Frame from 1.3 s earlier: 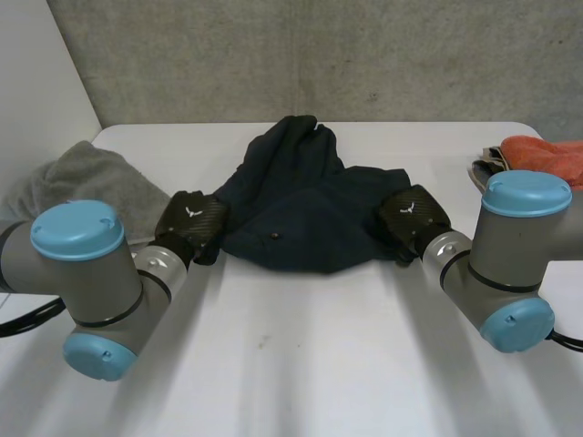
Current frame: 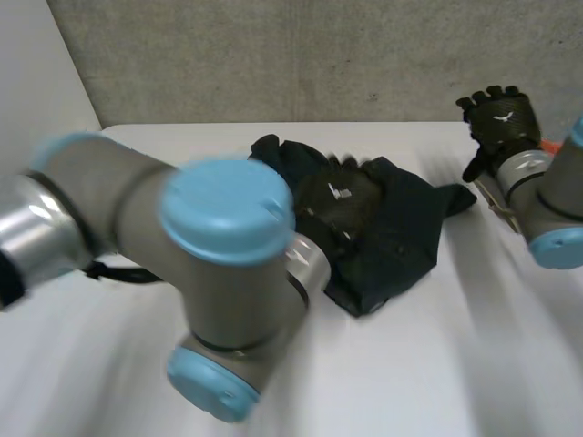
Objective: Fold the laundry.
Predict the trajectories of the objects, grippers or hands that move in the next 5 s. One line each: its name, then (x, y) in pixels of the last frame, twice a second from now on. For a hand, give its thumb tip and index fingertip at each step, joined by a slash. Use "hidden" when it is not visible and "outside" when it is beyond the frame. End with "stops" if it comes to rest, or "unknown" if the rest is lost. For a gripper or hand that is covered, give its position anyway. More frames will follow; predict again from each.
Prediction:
dark navy shorts: (349, 226) (345, 226) (345, 215) (360, 218) (372, 229) (369, 231) (365, 233) (357, 226) (348, 217) (321, 91) (301, 146)
left robot hand: (358, 236)/(375, 176) (261, 198)/(293, 152) (258, 184)/(276, 164) (292, 191)/(307, 169) (307, 216)/(323, 190) (271, 220)/(286, 198) (234, 224)/(249, 206) (234, 190)/(250, 170) (243, 146)/(261, 123) outside outside
right robot hand: (467, 178)/(460, 102) (420, 263)/(399, 204) (394, 238)/(378, 202) (410, 160)/(395, 116) (417, 142)/(396, 89) (408, 195)/(390, 156) (400, 249)/(384, 223) (389, 258)/(374, 236) (377, 257)/(364, 235) (556, 36)/(542, 14) (442, 64)/(434, 32)

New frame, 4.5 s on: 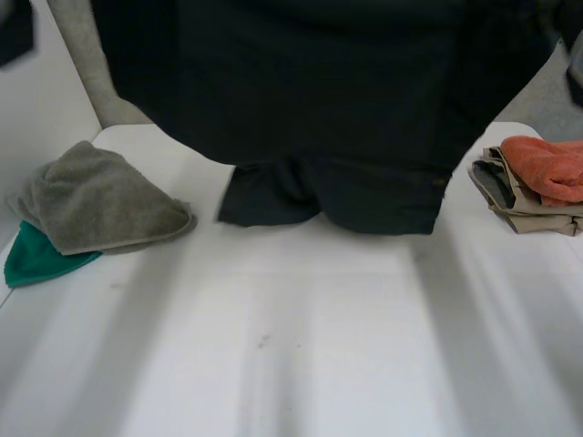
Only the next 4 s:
dark navy shorts: (321, 91) (301, 146) (289, 126) (282, 120) (290, 164) (297, 208) (306, 246) stops
left robot hand: outside outside outside (178, 60)/(187, 36) (187, 79)/(193, 57) (196, 98)/(199, 78) (187, 127)/(199, 47) (233, 356)/(266, 300) (214, 338)/(239, 299)
right robot hand: (556, 36)/(542, 14) (442, 64)/(434, 32) (424, 81)/(415, 50) (409, 99)/(400, 68) (405, 118)/(397, 90) (401, 136)/(394, 112) (408, 139)/(400, 57) (413, 345)/(372, 289) (413, 324)/(386, 299)

